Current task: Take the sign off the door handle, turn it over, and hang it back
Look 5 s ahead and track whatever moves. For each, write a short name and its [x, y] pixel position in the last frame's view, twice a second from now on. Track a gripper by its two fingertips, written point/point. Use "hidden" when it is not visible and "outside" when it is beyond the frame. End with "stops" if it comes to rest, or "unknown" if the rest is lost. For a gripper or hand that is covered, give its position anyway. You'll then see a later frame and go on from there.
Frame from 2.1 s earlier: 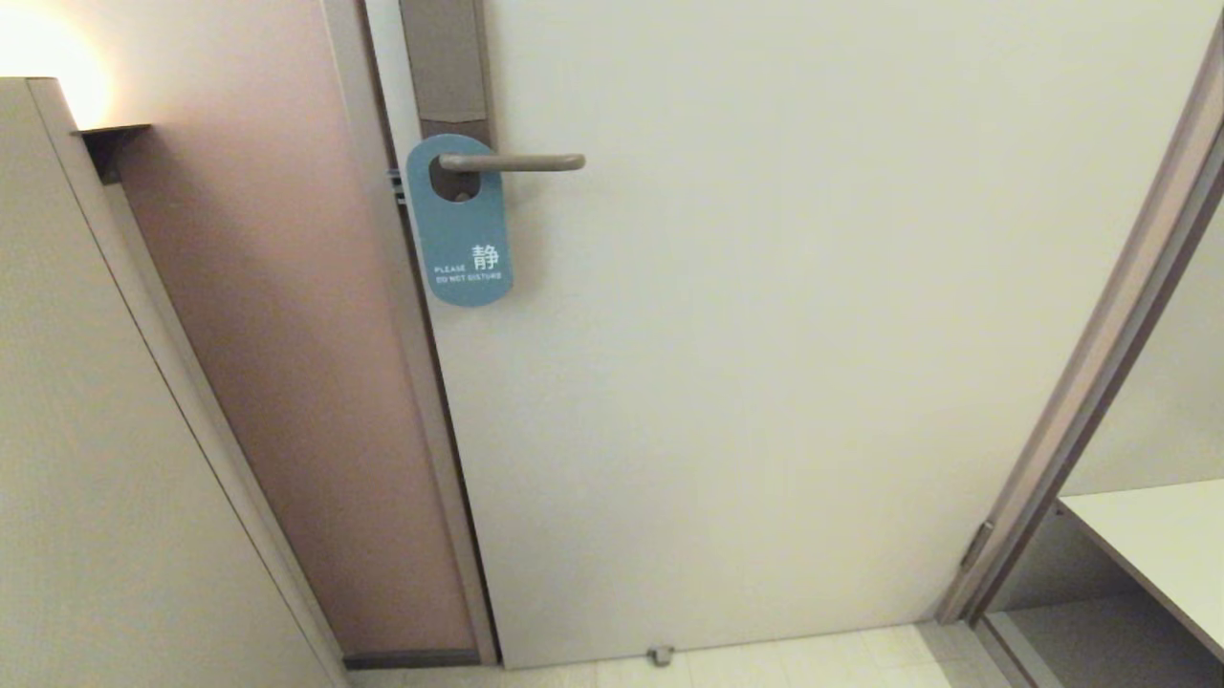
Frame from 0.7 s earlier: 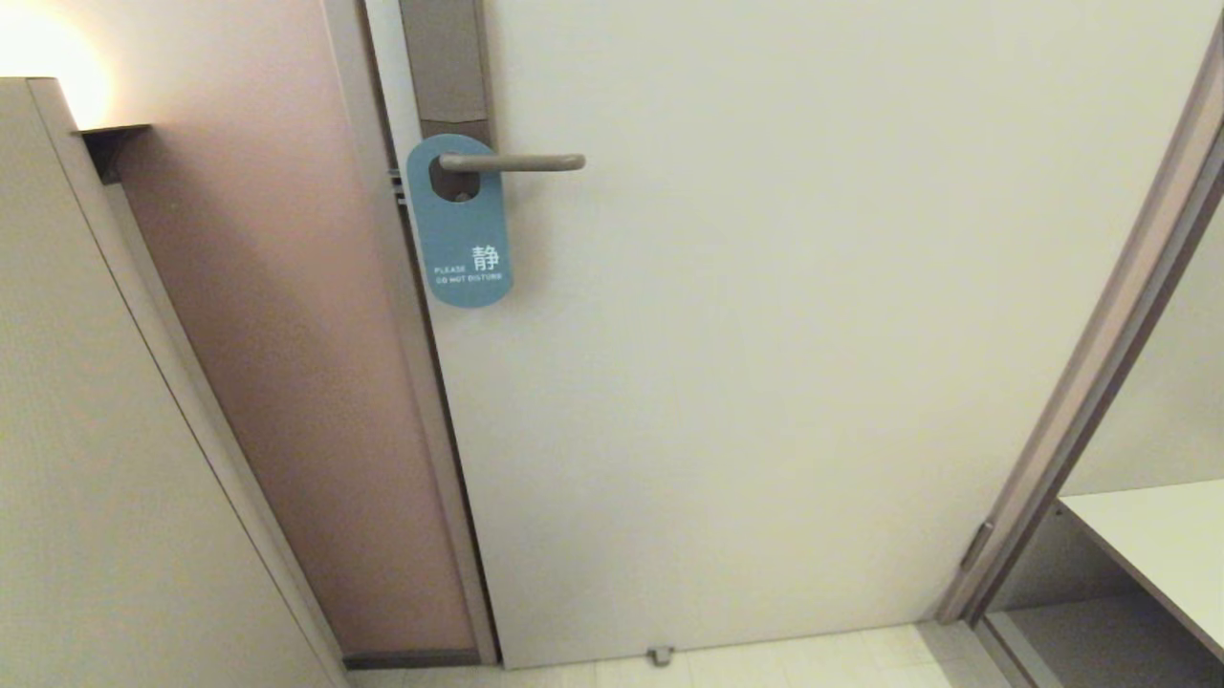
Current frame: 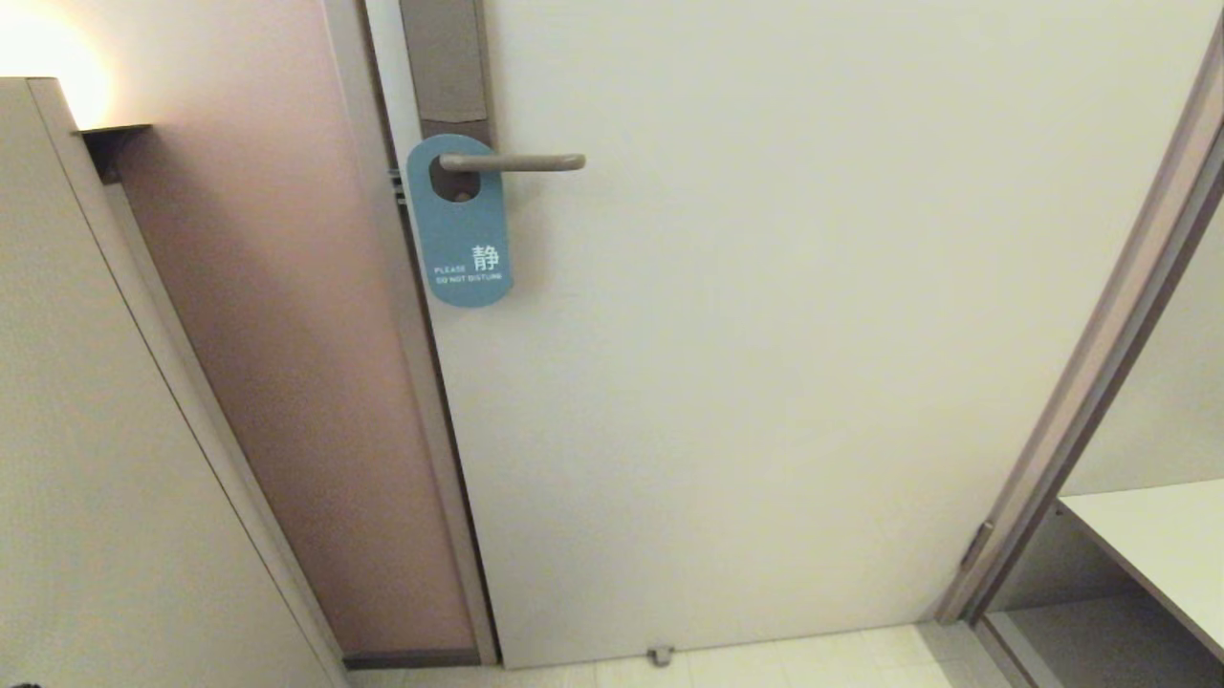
robot's left gripper: outside [124, 451]/[127, 452] [276, 360]/[278, 361] [334, 303]/[335, 304] [370, 300]/[372, 300] [371, 298]/[371, 298] [380, 289]/[381, 289] [373, 292]/[391, 296] [365, 274]/[397, 285] [380, 264]/[413, 279] [410, 257]/[443, 269]

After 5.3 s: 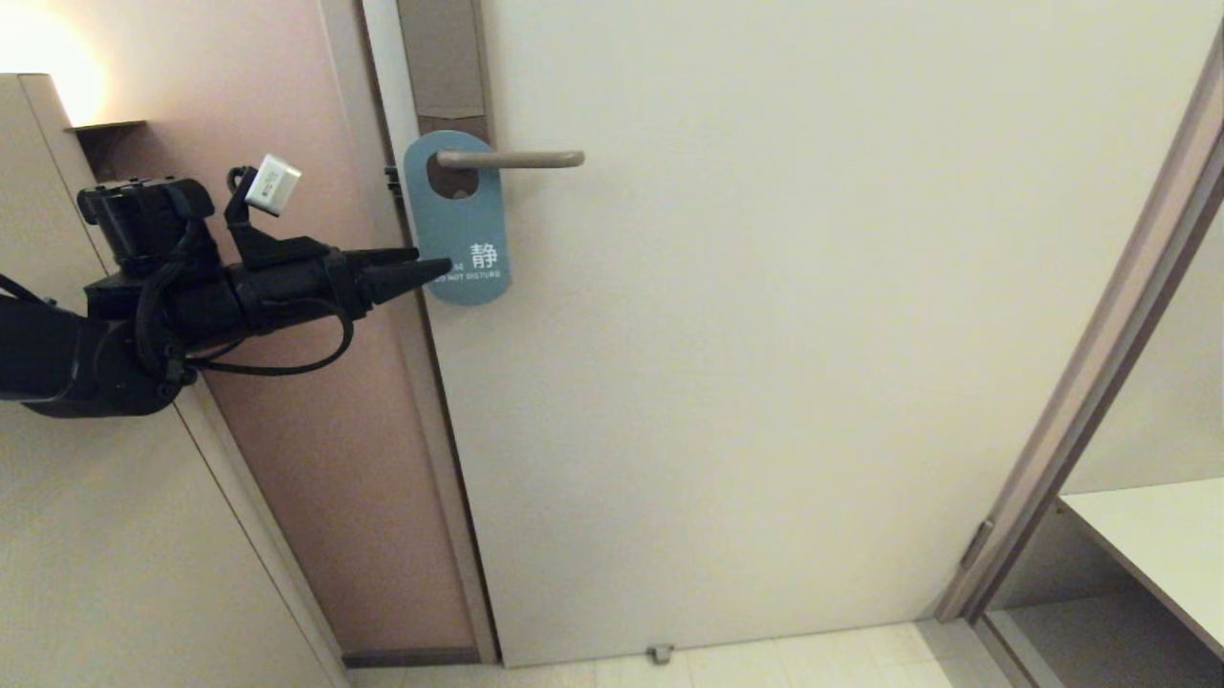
robot's left gripper: [415, 259]/[448, 272] [419, 248]/[453, 261] [434, 246]/[467, 260] [442, 247]/[474, 261] [448, 238]/[481, 251] [468, 240]/[502, 255] [464, 242]/[497, 257] [463, 241]/[496, 256] [472, 244]/[483, 249] [468, 237]/[469, 237] [465, 237]/[466, 237]

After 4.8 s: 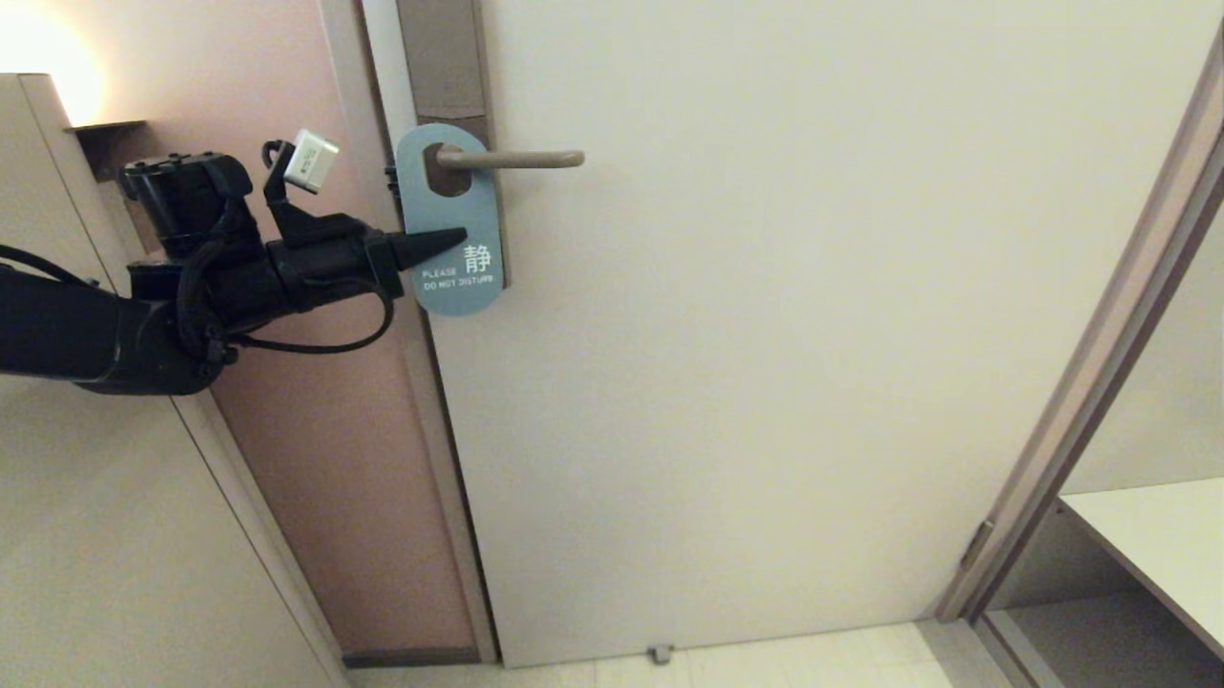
blue do-not-disturb sign: [449, 220] [462, 220] [472, 218] [473, 212] [473, 208] [484, 212] [504, 219] [523, 216] [542, 213] [560, 218] [583, 224]
robot's left gripper: [464, 240]/[465, 241] [477, 231]/[478, 231] [488, 233]/[490, 234] [483, 230]/[485, 230] [478, 225]/[480, 225] [493, 224]/[495, 224] [514, 228]/[516, 228] [525, 243]/[527, 244] [549, 222]/[551, 223] [559, 231]/[562, 232] [584, 235]/[587, 236]

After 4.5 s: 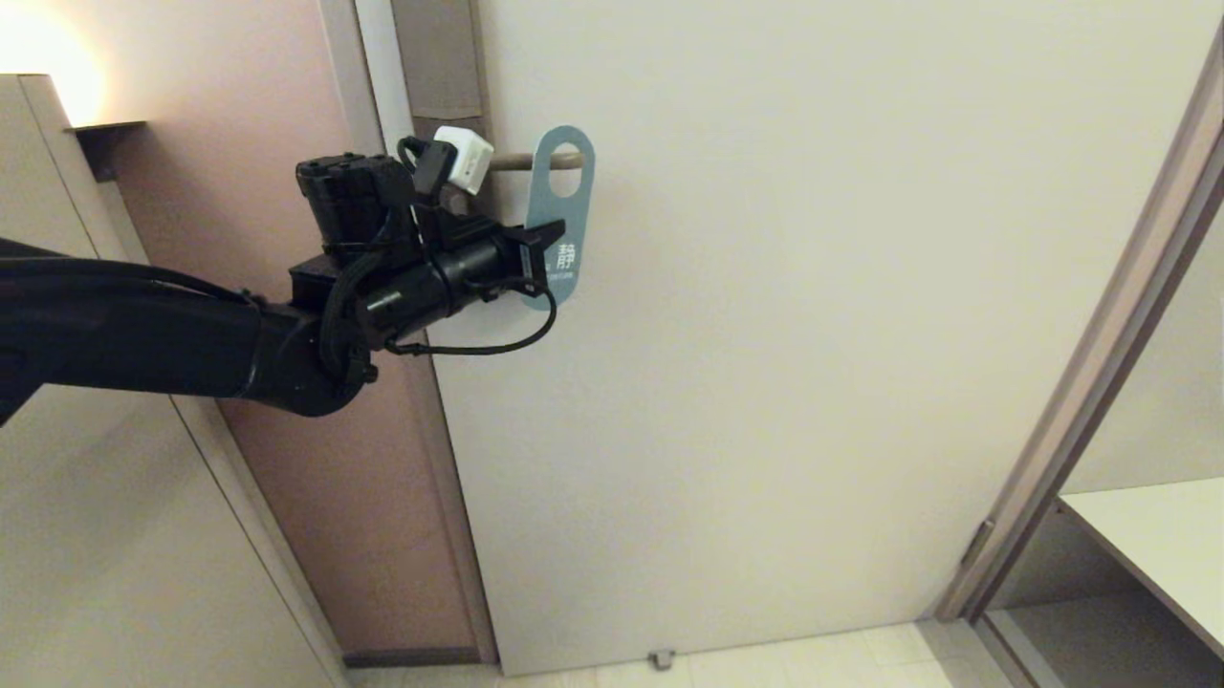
blue do-not-disturb sign: [558, 218] [582, 223] [621, 242] [693, 288] [736, 317] [778, 352] [822, 386] [840, 390] [868, 367] [898, 363] [918, 377]
robot's left gripper: [559, 231]/[561, 231] [582, 235]/[585, 236] [617, 254]/[619, 255] [700, 318]/[703, 320] [729, 354]/[732, 356] [772, 361]/[775, 363] [821, 416]/[823, 418] [832, 413]/[835, 415] [864, 384]/[867, 386] [884, 384]/[887, 386] [908, 408]/[911, 410]
robot's right gripper: outside outside outside outside outside outside outside outside [1182, 639]/[1183, 638] [1073, 563]/[1073, 560] [1000, 541]/[1001, 527]

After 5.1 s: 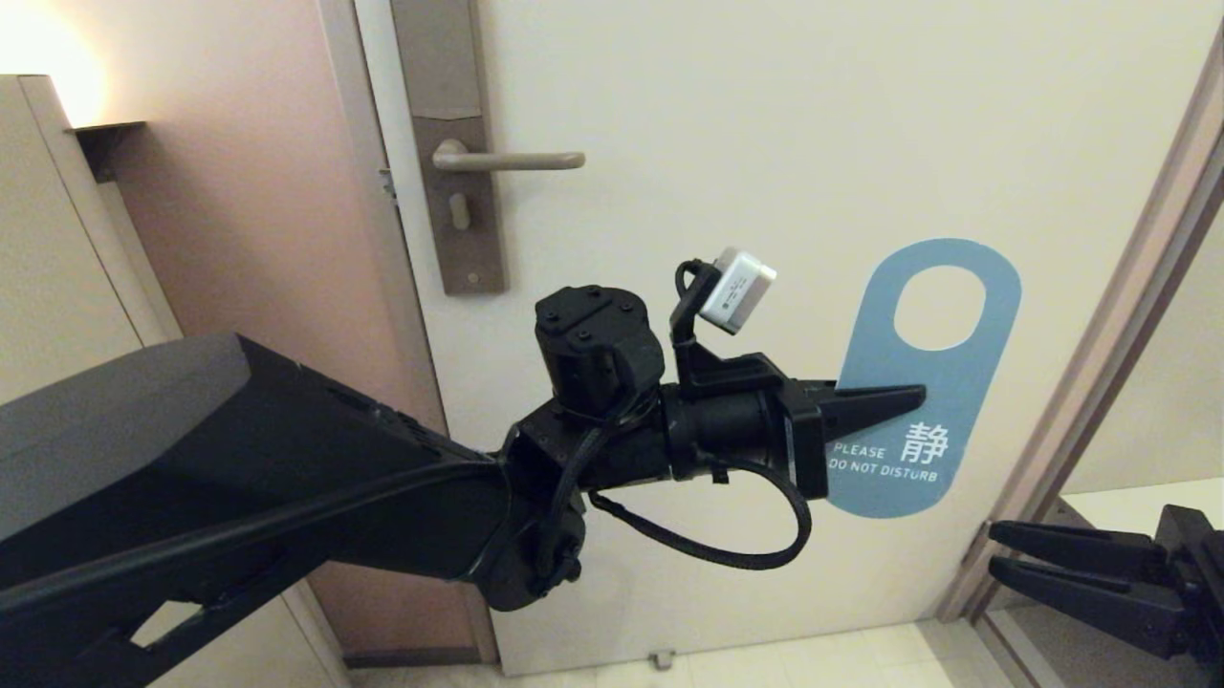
blue do-not-disturb sign: [922, 378] [968, 364] [976, 366] [998, 372] [1024, 379] [1035, 378] [1050, 380] [1060, 378] [1066, 370] [1057, 380] [1066, 389]
robot's left gripper: [910, 401]/[913, 403] [954, 389]/[957, 391] [960, 391]/[964, 393] [988, 399]/[991, 401] [1008, 407]/[1012, 409] [1024, 402]/[1028, 404] [1036, 407]/[1040, 409] [1045, 406]/[1049, 408] [1056, 398]/[1060, 400] [1059, 428]/[1064, 431] [1075, 443]/[1080, 445]
robot's right gripper: [991, 555]/[991, 524] [974, 568]/[978, 505] [966, 517]/[974, 450] [967, 509]/[975, 439] [986, 514]/[989, 435] [1001, 524]/[1001, 437] [1001, 523]/[1001, 437] [999, 526]/[999, 439] [998, 512]/[999, 453] [999, 489]/[999, 487] [1001, 493]/[1001, 491]

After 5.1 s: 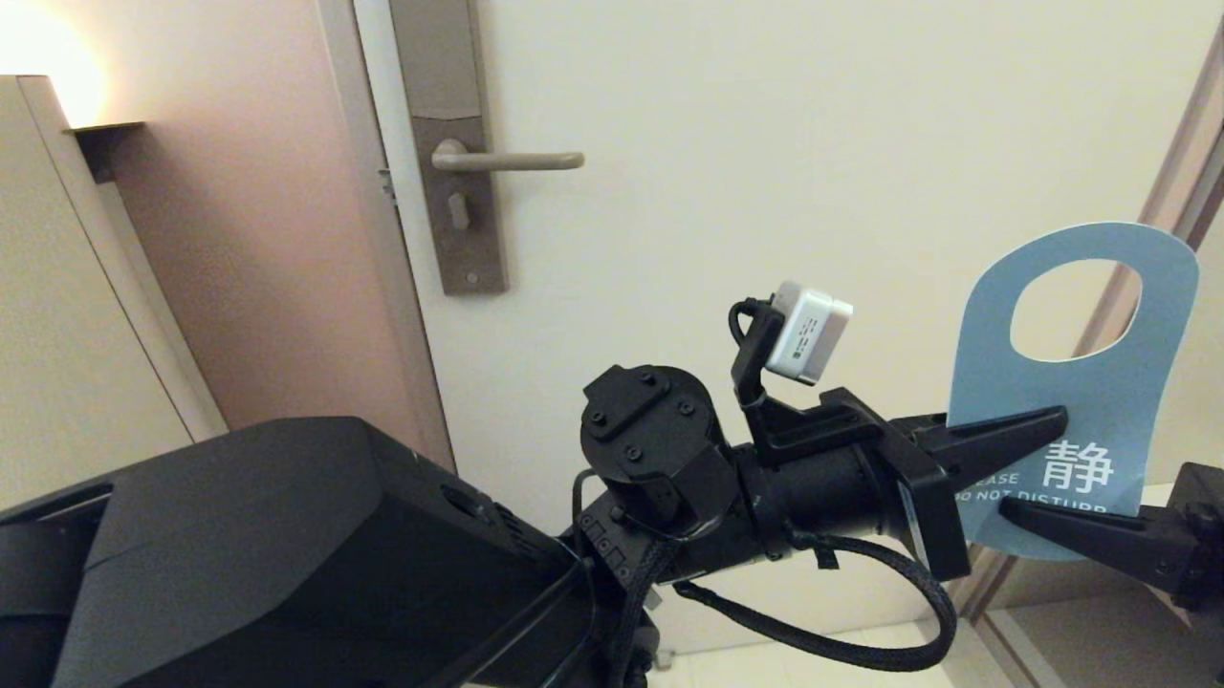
blue do-not-disturb sign: [1067, 390] [1057, 396] [1048, 399] [1048, 408] [1050, 407] [1052, 407] [1072, 411] [1092, 415] stops
robot's left gripper: [1074, 443]/[1079, 446] [1026, 436]/[1126, 494] [943, 436]/[1070, 518] [840, 426]/[947, 505] [772, 390]/[833, 432] [661, 393]/[663, 394] [495, 395]/[496, 397] [282, 479]/[284, 481] [151, 591]/[154, 592] outside outside
robot's right gripper: [1001, 493]/[1001, 491] [1000, 497]/[1000, 495] [1002, 505]/[1002, 502] [1003, 514]/[1003, 512] [1004, 512]/[1004, 510] [1005, 511]/[1006, 508] [1016, 501]/[1017, 499] [1038, 518]/[1039, 516] [1049, 520]/[1049, 518] [1049, 519]/[1050, 517] [1038, 514]/[1038, 512]

